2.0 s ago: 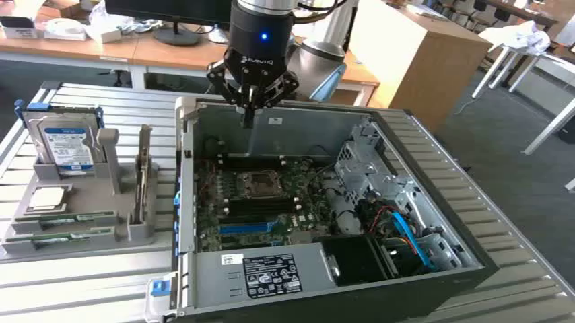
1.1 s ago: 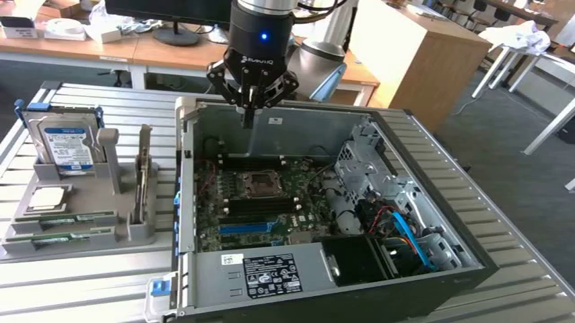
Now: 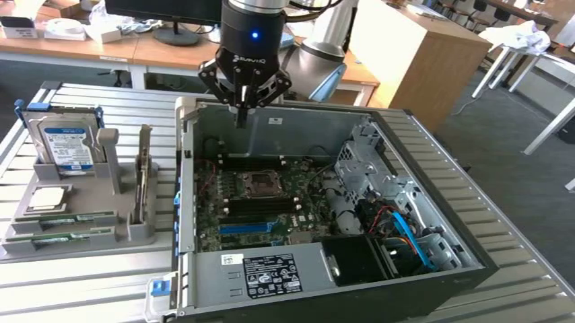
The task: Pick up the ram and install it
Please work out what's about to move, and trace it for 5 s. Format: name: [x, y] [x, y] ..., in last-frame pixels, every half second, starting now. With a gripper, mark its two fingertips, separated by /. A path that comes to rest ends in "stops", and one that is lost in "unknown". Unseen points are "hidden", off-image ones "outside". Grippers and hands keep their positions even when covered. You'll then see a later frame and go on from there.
gripper: [241, 125]/[241, 125] [234, 125]/[234, 125] [227, 124]/[227, 124] [220, 124]/[220, 124] [214, 124]/[214, 124] [208, 123]/[207, 123] [202, 123]/[202, 123] [196, 123]/[196, 123] [189, 123]/[189, 123] [182, 122]/[182, 122] [176, 122]/[175, 122]

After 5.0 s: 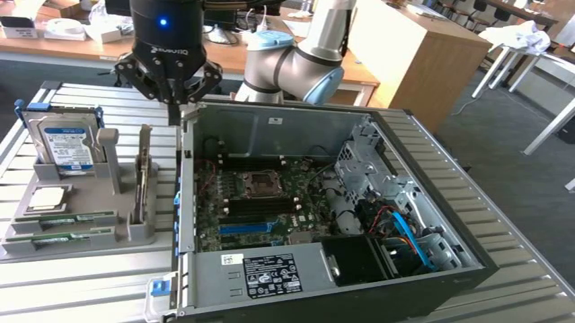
gripper: [176, 122]/[175, 122] [169, 122]/[169, 122] [161, 121]/[161, 121] [153, 121]/[153, 121] [146, 121]/[145, 121] [137, 120]/[137, 120] [127, 120]/[127, 120] [117, 119]/[117, 119] [107, 119]/[107, 119] [97, 119]/[97, 118] [87, 118]/[87, 118]

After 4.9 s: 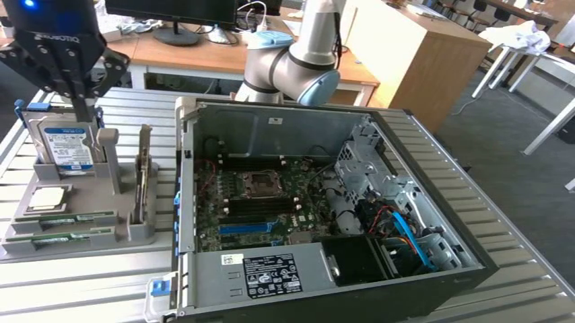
gripper: [89, 118]/[89, 118] [78, 118]/[78, 118] [67, 117]/[66, 117] [55, 117]/[55, 117] [43, 116]/[43, 116] [35, 116]/[35, 116] [35, 116]/[34, 116] [35, 116]/[34, 116] [34, 116]/[34, 116] [32, 120]/[31, 120] [28, 124]/[28, 124]

